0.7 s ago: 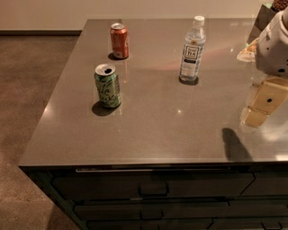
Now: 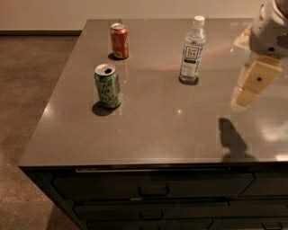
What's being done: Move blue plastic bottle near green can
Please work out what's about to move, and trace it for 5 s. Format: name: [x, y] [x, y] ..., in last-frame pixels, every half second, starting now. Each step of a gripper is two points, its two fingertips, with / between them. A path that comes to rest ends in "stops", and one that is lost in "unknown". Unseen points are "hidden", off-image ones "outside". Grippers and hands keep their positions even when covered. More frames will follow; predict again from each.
clear plastic bottle with white cap: [193, 51] [193, 51] [193, 51] [193, 51] [193, 51] [193, 50] [194, 49] [181, 46] [166, 41] [155, 48] [146, 57]
robot gripper: [237, 108]/[235, 43] [224, 79]/[235, 27] [213, 58]/[235, 19] [200, 51]/[220, 26] [194, 48]/[210, 30] [191, 47]/[202, 34] [188, 46]/[194, 37] [176, 43]/[183, 34] [161, 42]/[167, 32] [151, 50]/[156, 38] [142, 59]/[147, 45]

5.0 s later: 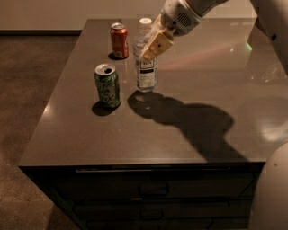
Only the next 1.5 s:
clear plastic bottle with white cap: [146, 57] [143, 62] [141, 66] [139, 69]
robot gripper: [142, 59]/[147, 45] [140, 64]/[144, 50] [137, 69]/[142, 54] [136, 73]/[140, 57]

